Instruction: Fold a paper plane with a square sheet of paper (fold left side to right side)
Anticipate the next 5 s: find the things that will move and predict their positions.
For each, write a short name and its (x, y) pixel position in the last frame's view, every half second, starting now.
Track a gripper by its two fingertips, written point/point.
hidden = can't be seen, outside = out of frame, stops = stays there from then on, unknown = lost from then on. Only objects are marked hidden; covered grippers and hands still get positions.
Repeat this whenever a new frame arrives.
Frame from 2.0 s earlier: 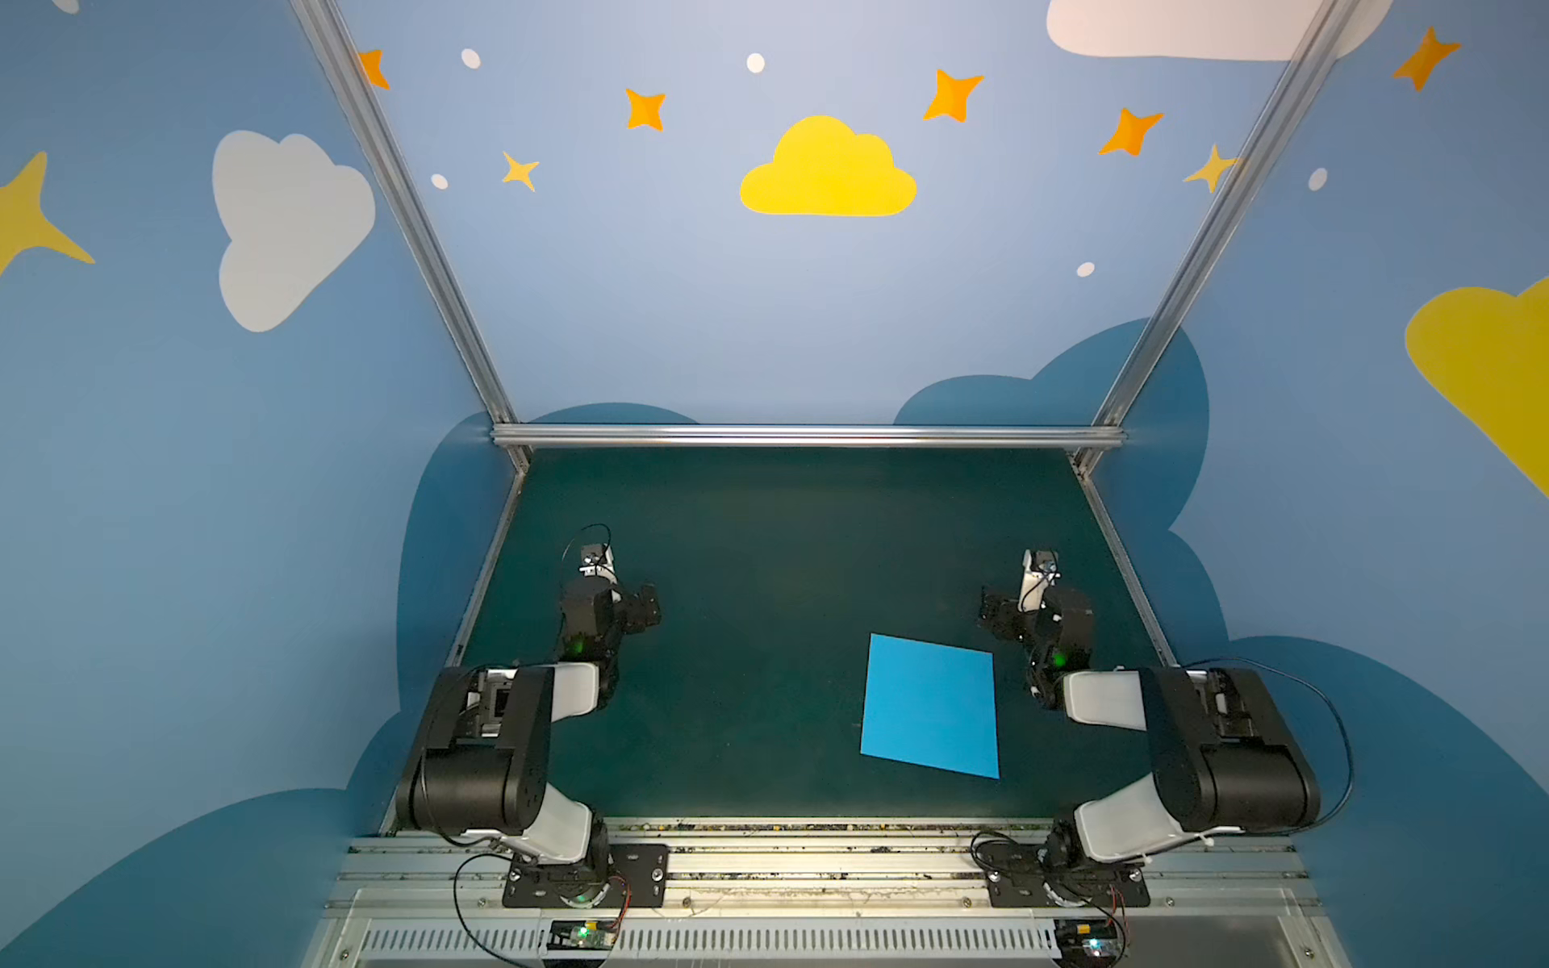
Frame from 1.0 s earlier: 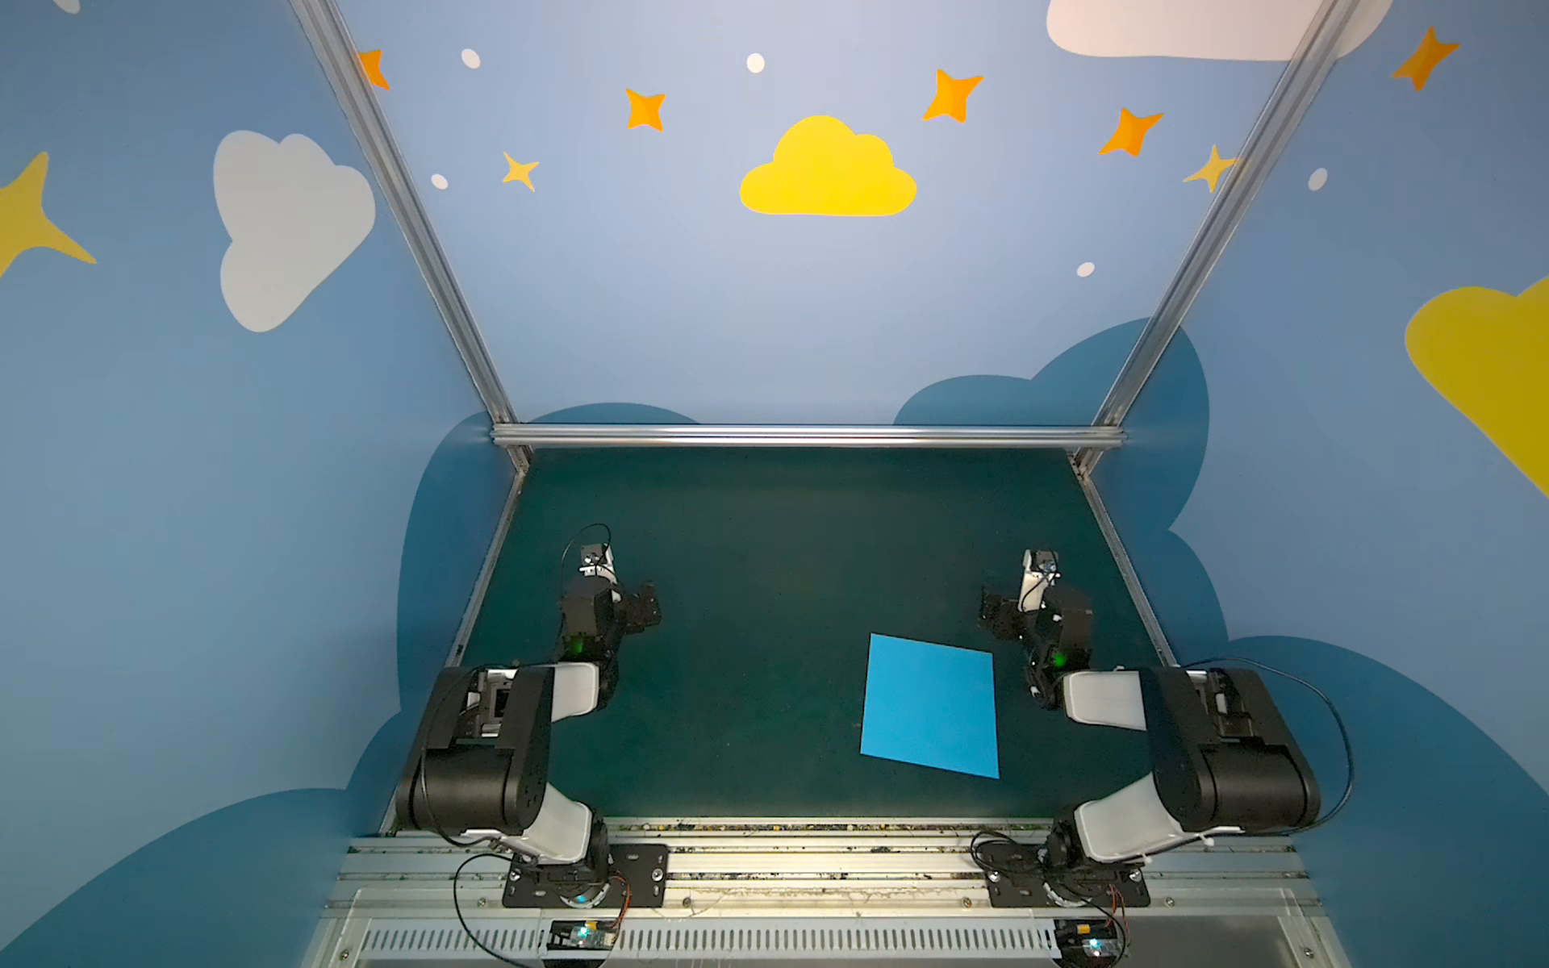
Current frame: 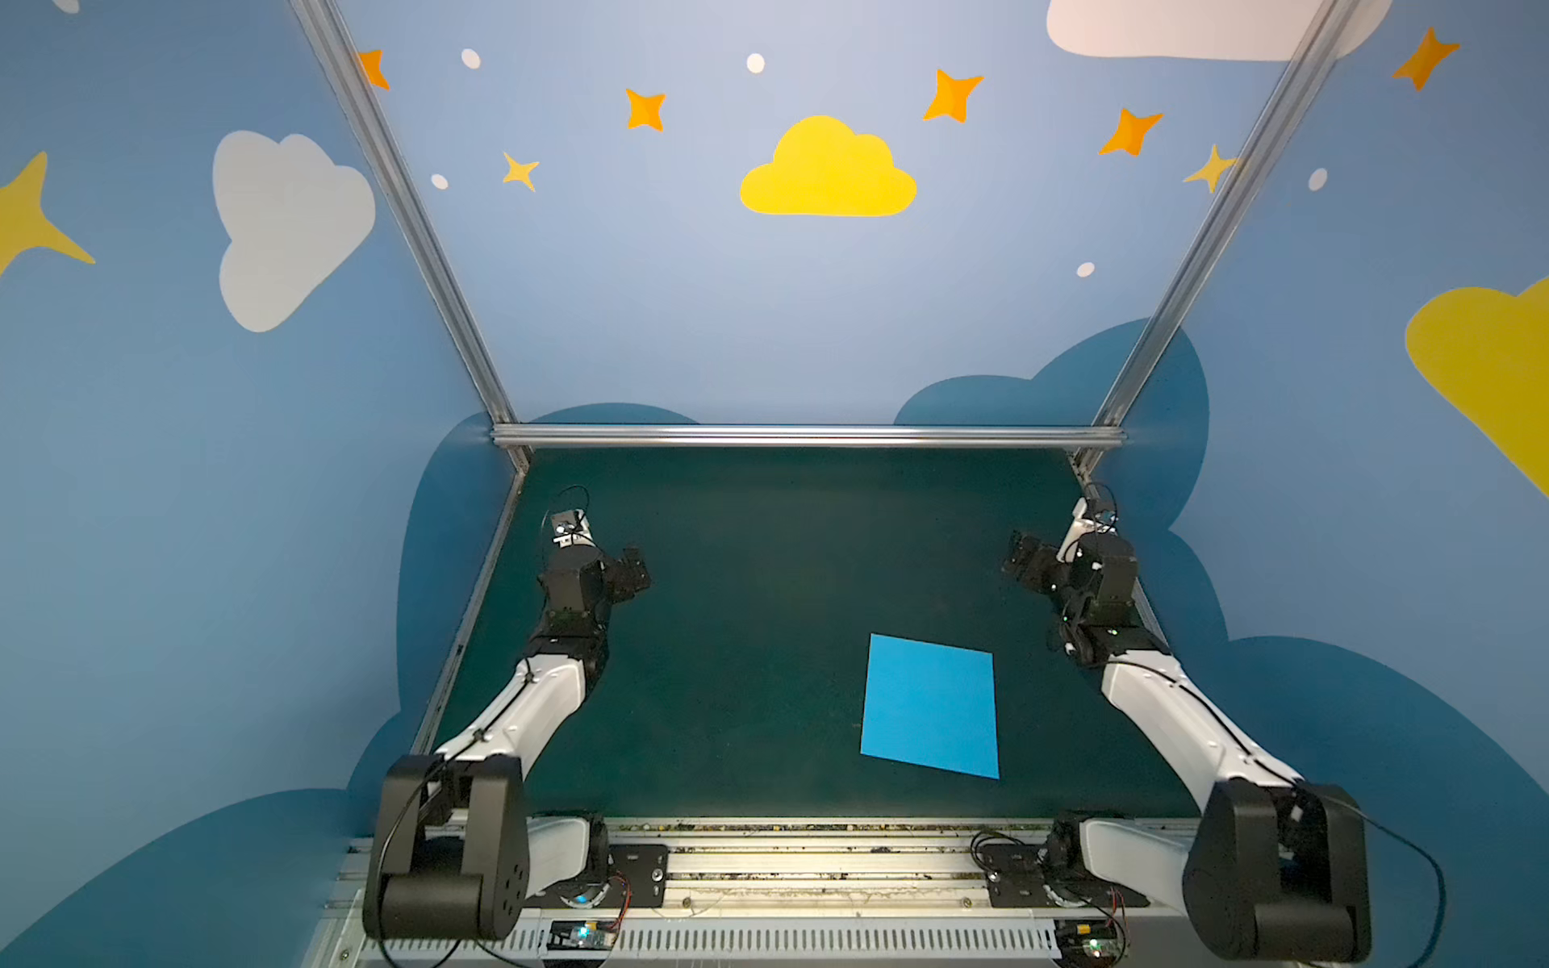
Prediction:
left gripper: (639, 554)/(646, 583) (704, 559)/(709, 590) (738, 590)/(743, 629) (744, 590)/(748, 629) (749, 591)/(751, 628) (753, 596)/(755, 633) (755, 597)/(756, 635) (760, 594)/(762, 632) (787, 600)/(785, 636) (859, 639)/(850, 675) (875, 660)/(862, 694)
right gripper: (1014, 537)/(1007, 569) (983, 607)/(983, 629) (966, 675)/(978, 695) (930, 671)/(940, 690) (893, 670)/(900, 690) (970, 688)/(956, 723) (962, 692)/(950, 730) (932, 680)/(927, 718) (911, 630)/(941, 669) (960, 632)/(991, 661) (959, 640)/(987, 669)

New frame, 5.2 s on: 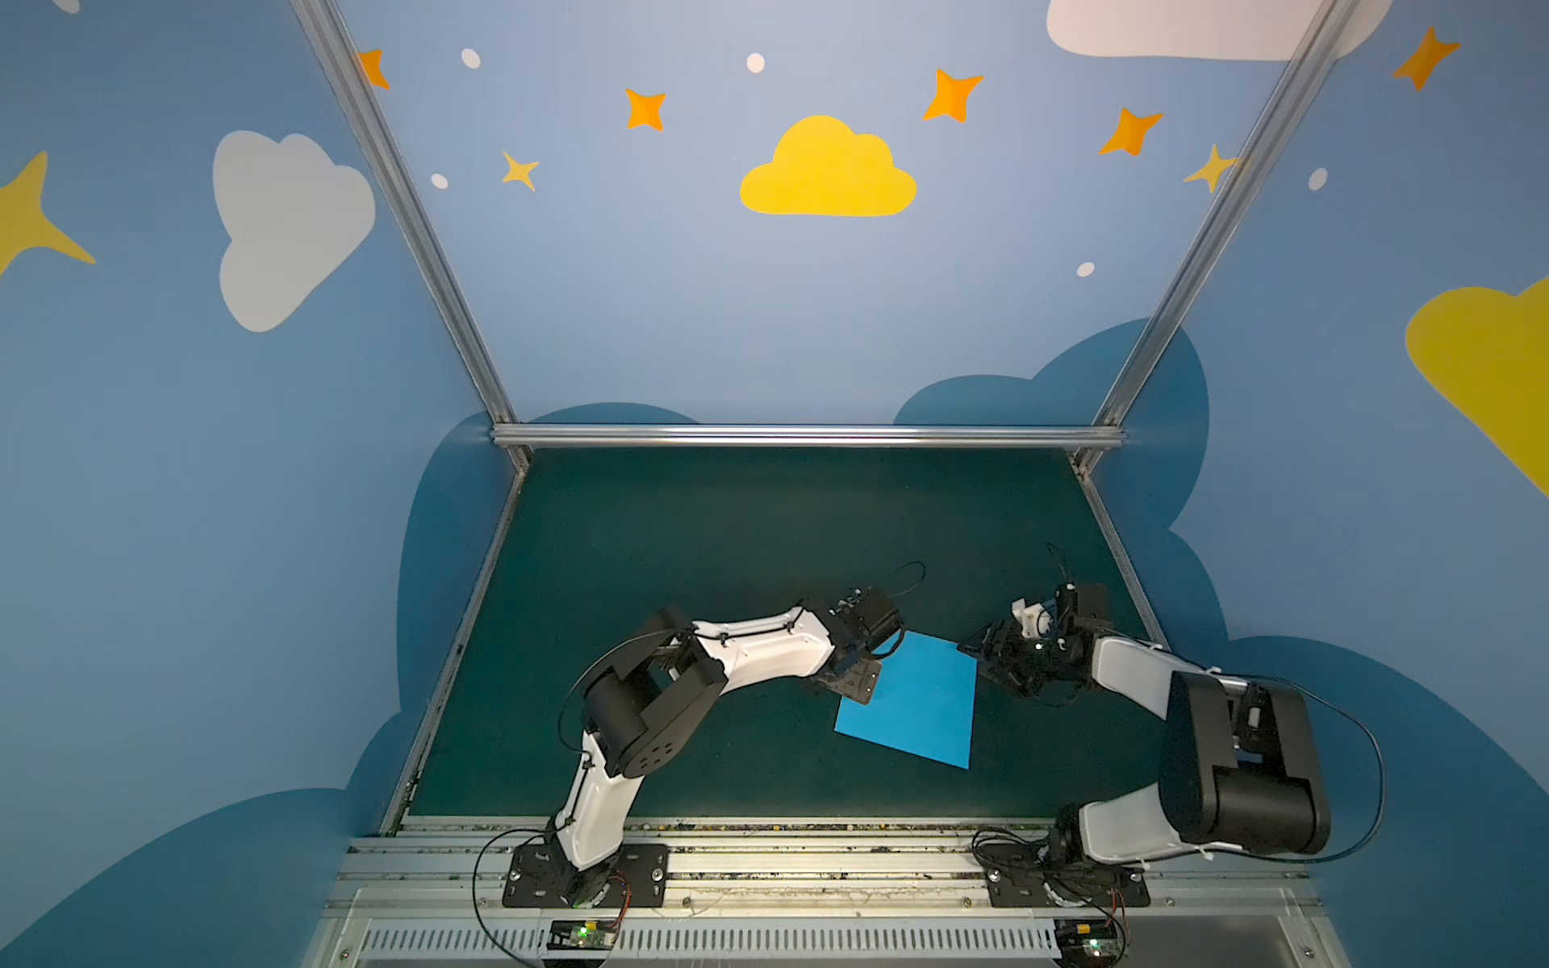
left gripper: (881, 668)/(867, 702) (881, 668)/(867, 702) (881, 668)/(867, 702) (881, 668)/(867, 702) (881, 668)/(867, 702) (881, 668)/(867, 702) (879, 667)/(866, 702) (878, 665)/(863, 702) (870, 661)/(859, 700) (869, 658)/(865, 693) (896, 658)/(894, 680)
right gripper: (959, 644)/(985, 673) (944, 644)/(973, 673) (943, 653)/(971, 683) (947, 650)/(976, 682) (948, 644)/(979, 677) (940, 640)/(971, 672) (937, 676)/(967, 706) (916, 674)/(941, 705) (905, 664)/(930, 695) stops

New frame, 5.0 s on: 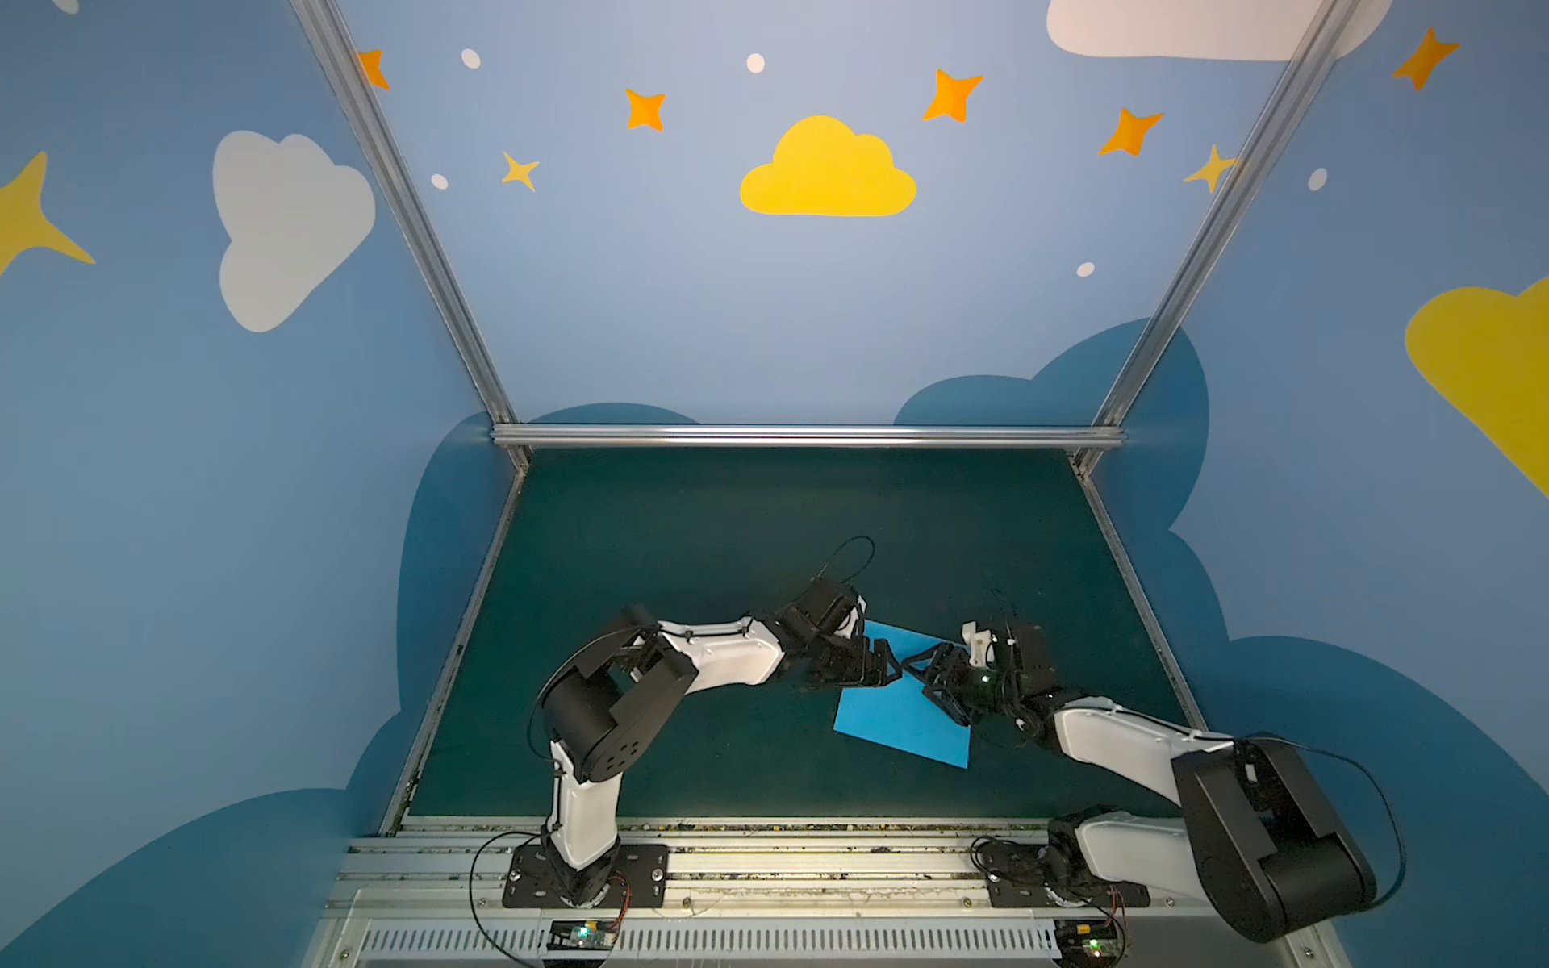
left gripper: (895, 658)/(893, 680) (899, 644)/(896, 665) (897, 619)/(893, 637) (893, 631)/(885, 650) (869, 643)/(862, 671) (846, 655)/(838, 691) (827, 664)/(820, 705) (816, 665)/(811, 708) (847, 674)/(839, 714) (861, 684)/(849, 723) (862, 693)/(852, 727)
right gripper: (903, 663)/(927, 692) (903, 662)/(927, 691) (903, 661)/(927, 690) (908, 660)/(933, 689) (925, 660)/(951, 688) (942, 659)/(968, 686) (950, 648)/(977, 676) (937, 618)/(968, 649) (977, 624)/(1001, 654) (981, 634)/(1003, 660) (966, 645)/(991, 668)

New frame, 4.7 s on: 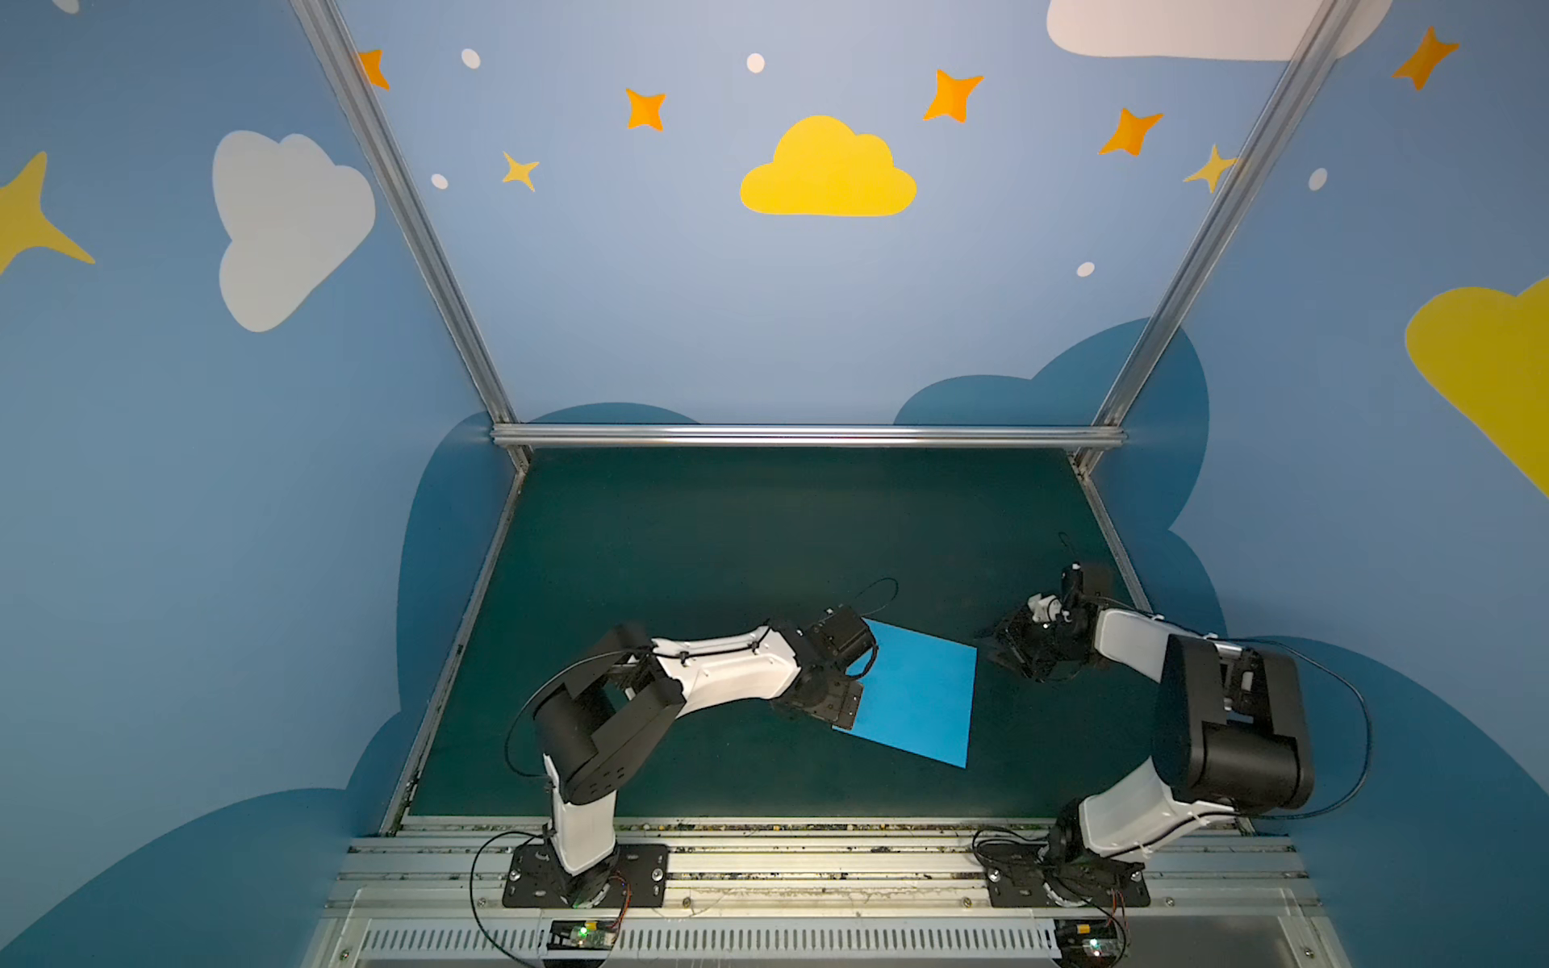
left gripper: (862, 687)/(849, 726) (862, 696)/(854, 727) (862, 704)/(858, 728) (875, 703)/(872, 724) (879, 700)/(875, 718) (888, 695)/(883, 712) (903, 689)/(896, 706) (922, 682)/(915, 697) (854, 701)/(847, 722) (888, 695)/(876, 721) (893, 688)/(886, 704)
right gripper: (975, 636)/(997, 661) (962, 650)/(988, 671) (948, 663)/(979, 681) (941, 665)/(974, 683) stops

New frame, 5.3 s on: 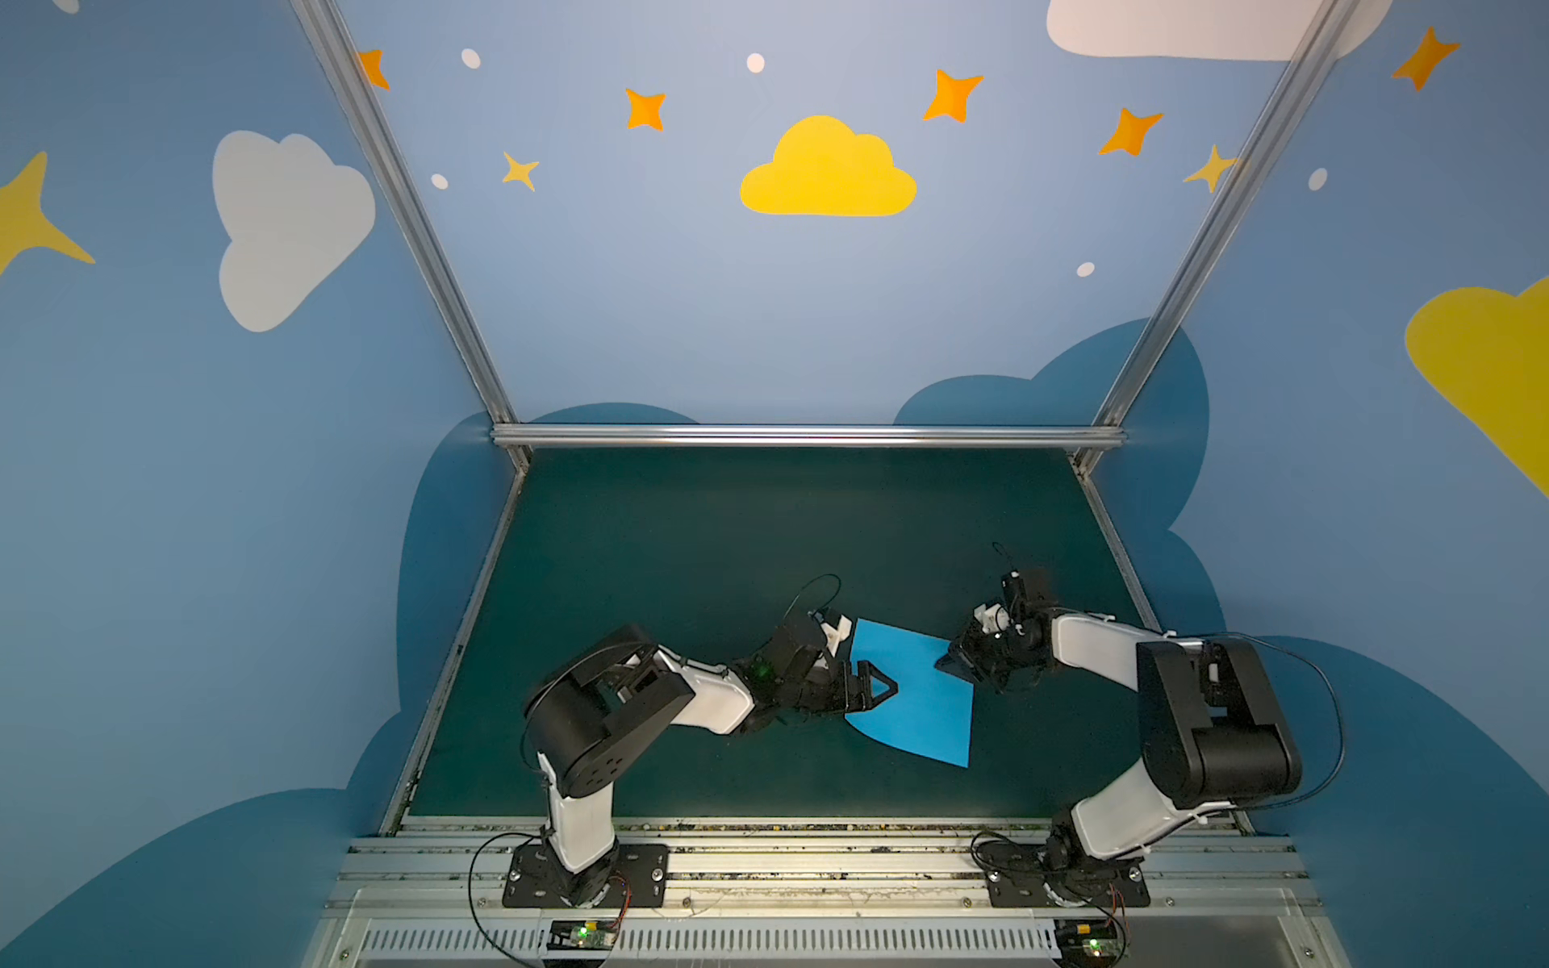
blue square paper: (910, 690) (886, 679) (864, 664) (845, 641) (848, 652) (848, 669) (844, 672) (839, 648) (810, 599) (793, 555) (796, 556)
left gripper: (895, 685)/(891, 695) (852, 677)/(848, 684) (819, 664)/(817, 669) (804, 644)/(804, 649) (807, 646)/(805, 650) (802, 666)/(800, 671) (787, 670)/(788, 679) (750, 635)/(763, 663) (727, 614)/(741, 647) (719, 595)/(730, 628) (733, 571)/(741, 594)
right gripper: (934, 663)/(973, 682) (927, 656)/(959, 681) (915, 655)/(944, 686) (898, 665)/(925, 699) (886, 646)/(913, 679) (881, 635)/(905, 651) (883, 629)/(889, 634) (850, 589)/(852, 593) (811, 543)/(812, 549) (800, 500)/(801, 507) (810, 498)/(811, 505)

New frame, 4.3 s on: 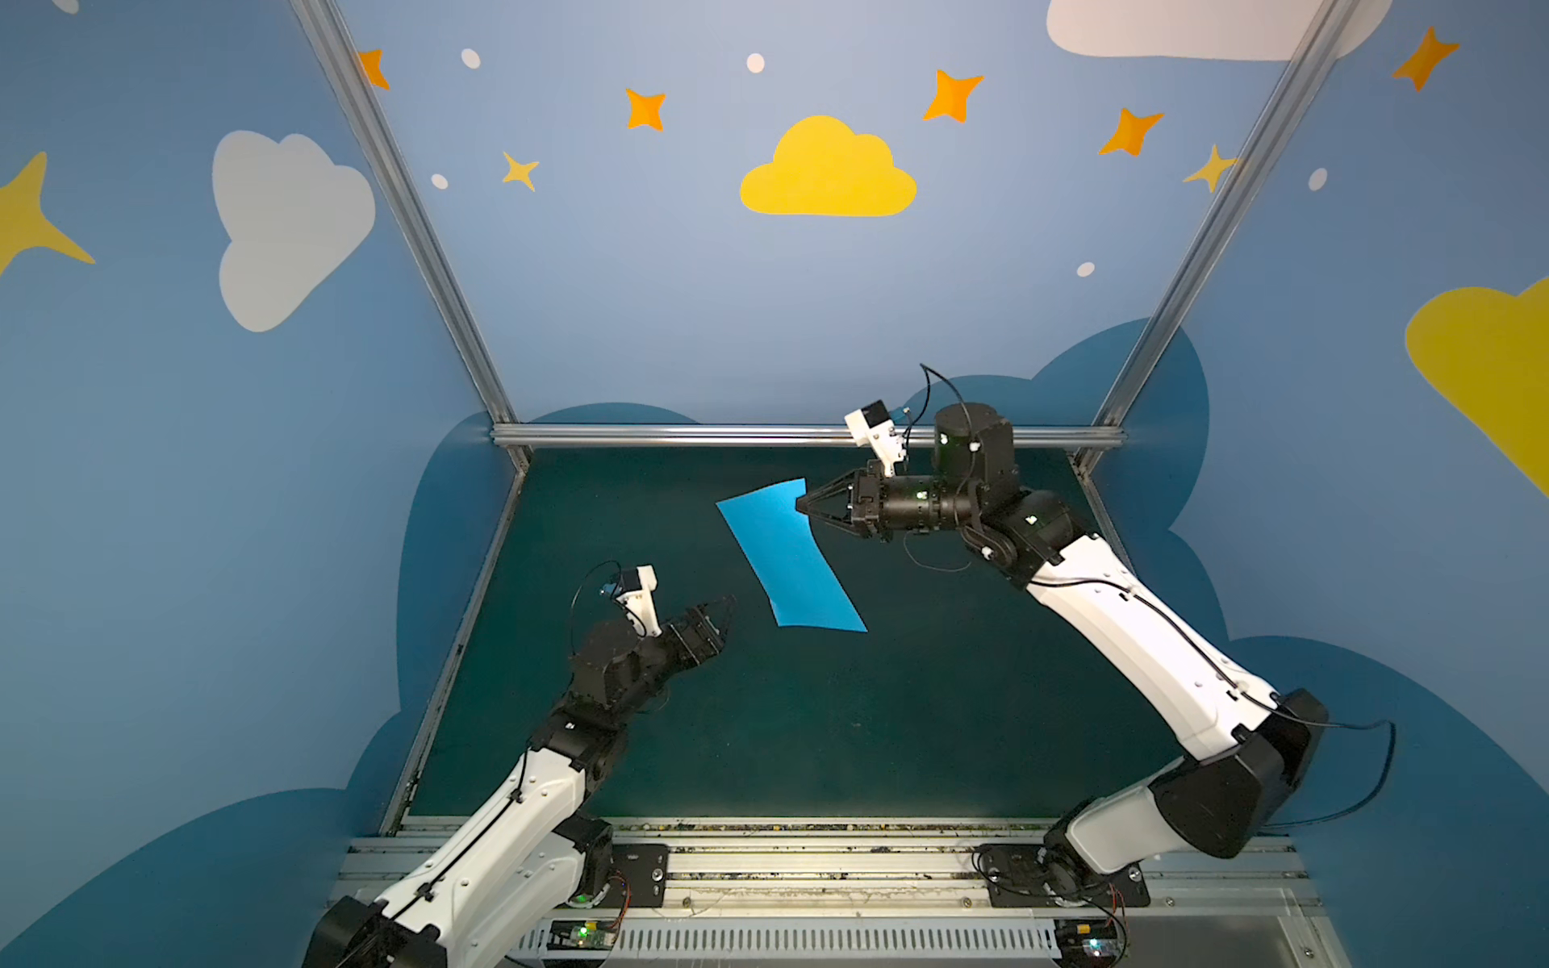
blue square paper: (791, 554) (795, 556) (798, 557) (801, 559) (796, 613) (789, 665) (784, 685) (791, 687) (811, 687) stops
left gripper: (714, 605)/(726, 641) (728, 581)/(737, 607) (741, 557)/(747, 574) (755, 532)/(758, 540) (747, 590)/(748, 597) (742, 640)/(742, 647) (744, 649)/(744, 653) (753, 651)/(753, 656) (816, 653)/(816, 658) stops
right gripper: (796, 501)/(796, 508) (806, 499)/(807, 506) (816, 496)/(817, 503) (825, 494)/(828, 501) (858, 557)/(869, 572) (879, 615)/(899, 636) (847, 643)/(863, 654) (828, 656)/(837, 661) (825, 656)/(837, 661) (825, 656)/(837, 661) (849, 634)/(862, 641)

